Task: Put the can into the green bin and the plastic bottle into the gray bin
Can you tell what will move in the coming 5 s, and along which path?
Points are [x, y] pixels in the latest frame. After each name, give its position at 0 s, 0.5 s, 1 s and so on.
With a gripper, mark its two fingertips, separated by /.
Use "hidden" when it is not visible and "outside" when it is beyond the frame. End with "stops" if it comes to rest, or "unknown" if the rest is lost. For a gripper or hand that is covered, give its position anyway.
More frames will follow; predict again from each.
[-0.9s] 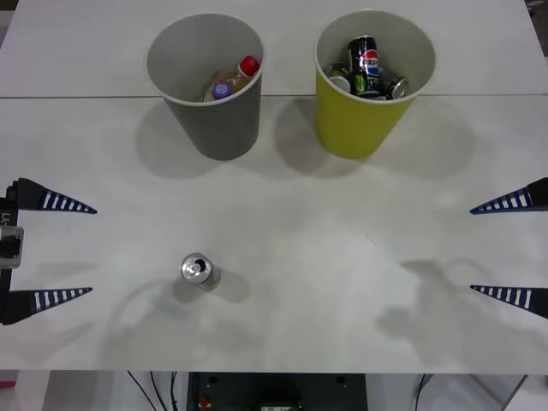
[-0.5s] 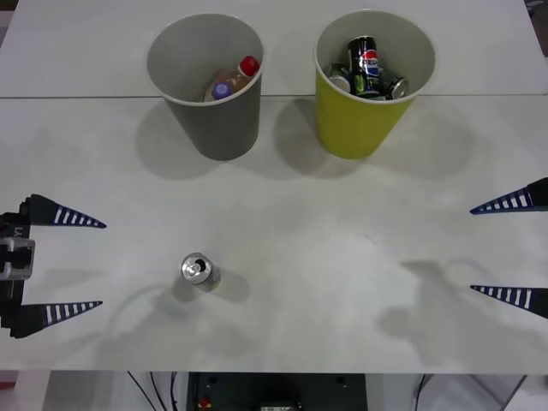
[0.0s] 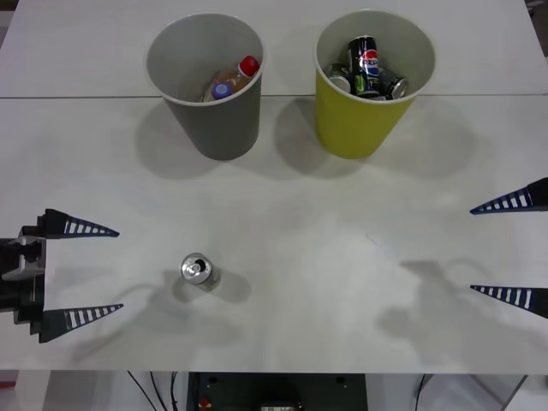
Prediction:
dark soda can with silver top: [200, 271] [200, 271] [200, 271] [200, 271] [200, 271] [200, 271] [200, 268] [202, 257] [214, 233] [227, 208] [249, 171]
robot's left gripper: [118, 305]/[114, 239] [132, 305]/[128, 243] [152, 308]/[144, 250] [175, 306]/[163, 252] [198, 299]/[183, 247] [221, 289]/[204, 239] [221, 276]/[212, 247] [218, 258]/[217, 255] [235, 231]/[234, 228] [241, 211]/[240, 207] [253, 180]/[252, 176]

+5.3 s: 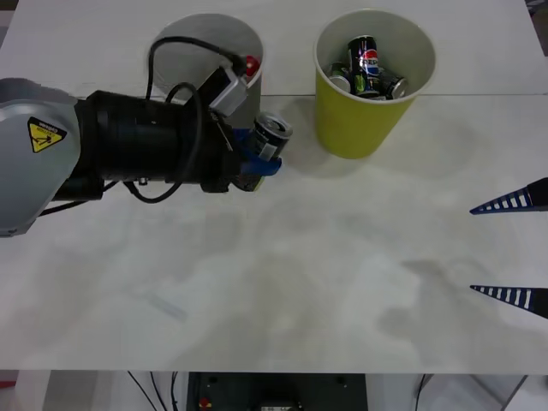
dark soda can with silver top: [261, 152] [294, 85] [333, 29] [378, 12] [390, 30] [392, 74] stops
robot's left gripper: [274, 155]/[272, 152] [291, 78]/[288, 75] [345, 28]/[342, 25] outside [415, 23]/[382, 1] [369, 28]/outside [294, 51]/[260, 7] [222, 106]/[194, 51] [168, 176]/[153, 109] [130, 236]/[129, 166] [114, 282]/[119, 209]

